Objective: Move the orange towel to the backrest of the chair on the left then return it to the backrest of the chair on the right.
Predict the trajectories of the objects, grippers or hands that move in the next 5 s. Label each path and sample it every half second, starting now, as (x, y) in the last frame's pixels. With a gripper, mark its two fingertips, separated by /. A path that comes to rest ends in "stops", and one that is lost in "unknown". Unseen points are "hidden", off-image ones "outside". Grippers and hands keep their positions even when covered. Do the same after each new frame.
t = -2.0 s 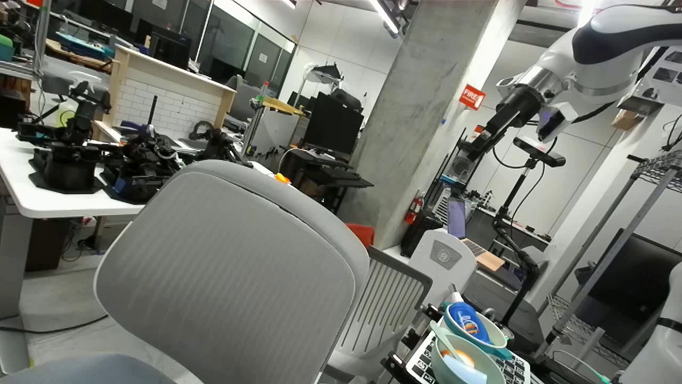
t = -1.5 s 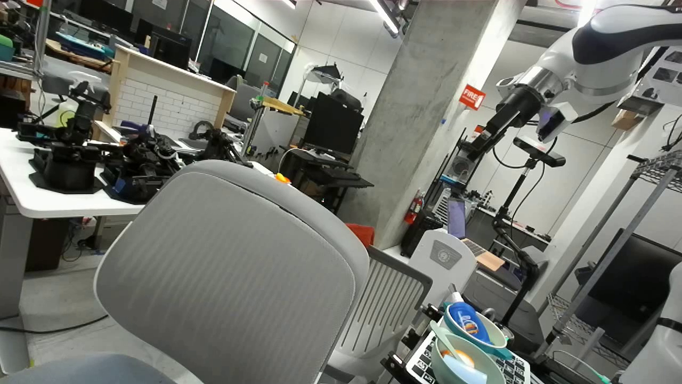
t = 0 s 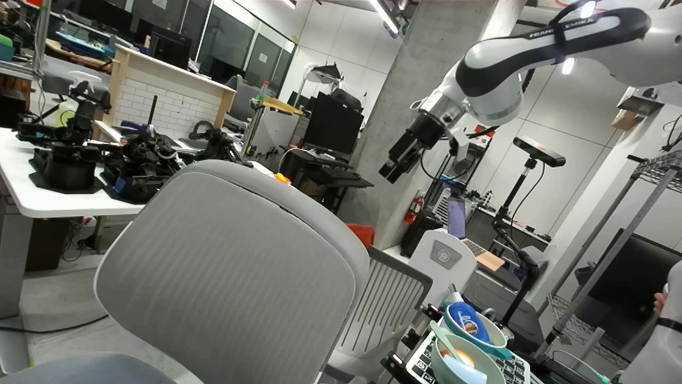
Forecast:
orange towel: (344, 250) (344, 250) (344, 250) (344, 250) (344, 250) (344, 249) (343, 235) (337, 182) (321, 146) (306, 114) (302, 132)
gripper: (389, 182)/(382, 176) (373, 204)/(360, 203) (372, 225)/(358, 227) (373, 231)/(359, 235) (370, 234)/(361, 237) (368, 236)/(366, 237) (366, 219)/(365, 219) (372, 151)/(371, 150) (368, 92)/(367, 91) (352, 79)/(351, 78) (348, 98)/(347, 97)

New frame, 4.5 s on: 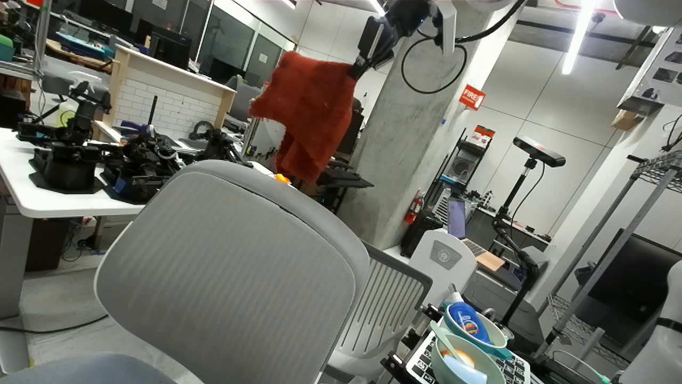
orange towel: (307, 113) (300, 130) (321, 166) (323, 186) (320, 194) (311, 201) (295, 214) (280, 237) stops
gripper: (354, 78)/(352, 77) (347, 96)/(345, 95) (374, 139)/(373, 138) (374, 159)/(372, 159) (368, 173)/(367, 173) (361, 174)/(359, 173) (346, 178)/(344, 177) (340, 182)/(334, 182) (346, 174)/(329, 171) (346, 172)/(325, 168) (332, 192)/(309, 191)

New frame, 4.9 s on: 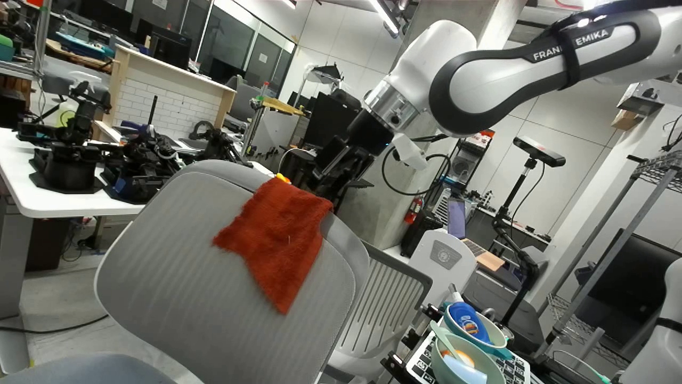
orange towel: (278, 237) (278, 237) (278, 237) (284, 218) (294, 201) (321, 196) (349, 191) (370, 189) (367, 203) (363, 216) (356, 232)
gripper: (333, 189)/(311, 188) (328, 197)/(307, 197) (323, 201)/(315, 201) (322, 202)/(320, 202) (333, 156)/(332, 156) (385, 116)/(384, 115) (406, 129)/(405, 128) (397, 157)/(396, 156) (390, 172)/(389, 172) (390, 177)/(389, 176) (390, 184)/(389, 184)

